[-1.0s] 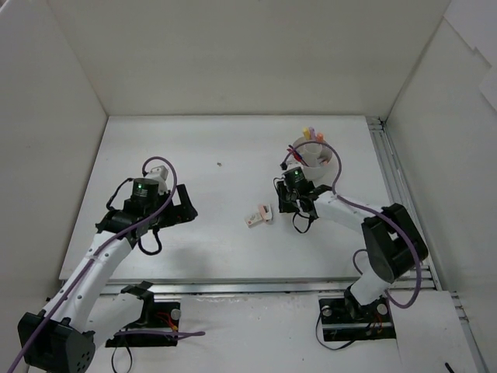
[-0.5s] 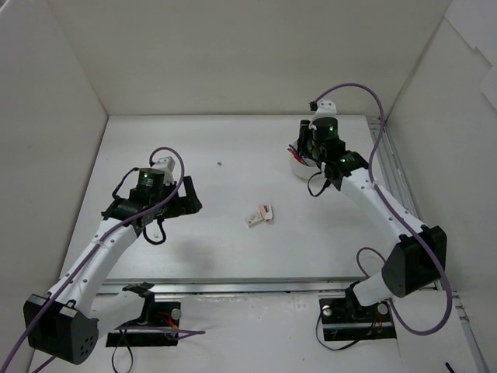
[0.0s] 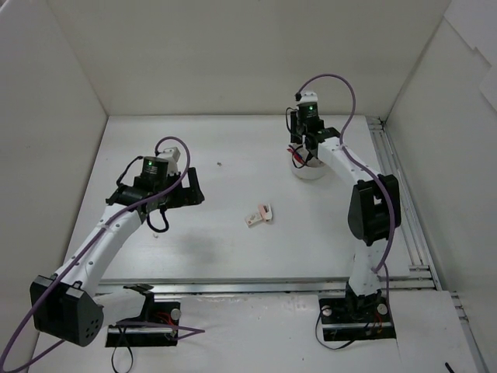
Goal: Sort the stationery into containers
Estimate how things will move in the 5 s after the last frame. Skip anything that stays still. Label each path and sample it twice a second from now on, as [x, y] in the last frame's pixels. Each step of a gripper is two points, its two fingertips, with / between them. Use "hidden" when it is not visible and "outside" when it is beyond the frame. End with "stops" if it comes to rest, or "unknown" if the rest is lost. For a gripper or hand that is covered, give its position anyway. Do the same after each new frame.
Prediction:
robot's left gripper: [178, 201]/[204, 198] [179, 203]/[205, 200] [180, 203]/[205, 200] [180, 203]/[205, 200] [179, 204]/[204, 201] [182, 221]/[206, 217] [183, 221]/[208, 218] [182, 222]/[208, 218] [186, 221]/[211, 219] [192, 213]/[217, 210] [194, 212]/[219, 210]
robot's right gripper: [295, 134]/[301, 134] [294, 139]/[299, 139] [294, 143]/[303, 142] [290, 146]/[307, 144] [267, 155]/[293, 145] [255, 206]/[278, 195] [255, 214]/[274, 206] [263, 207]/[268, 205] [302, 145]/[307, 145] [312, 137]/[317, 136] [310, 138]/[323, 136]

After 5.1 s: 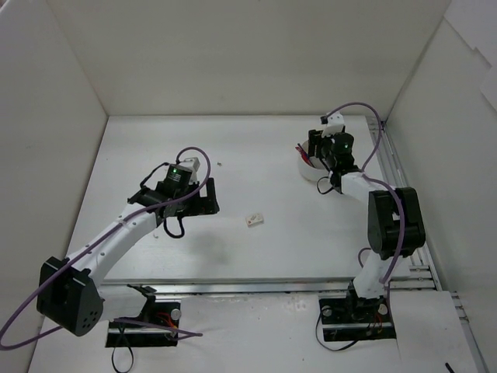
robot's left gripper: [193, 211]/[219, 209] [190, 210]/[216, 208] [185, 218]/[211, 216] [182, 224]/[207, 223] [180, 225]/[205, 223] [178, 224]/[204, 223] [180, 214]/[207, 212] [180, 208]/[207, 207] [179, 207]/[205, 205] [176, 209]/[202, 207] [174, 212]/[201, 209]
robot's right gripper: [310, 140]/[325, 137] [309, 138]/[330, 133] [254, 208]/[267, 185] [252, 235]/[262, 213] [250, 229]/[258, 209] [256, 217]/[259, 212] [306, 150]/[312, 148] [318, 147]/[324, 146] [316, 149]/[329, 147] [320, 137]/[325, 136] [321, 150]/[322, 150]

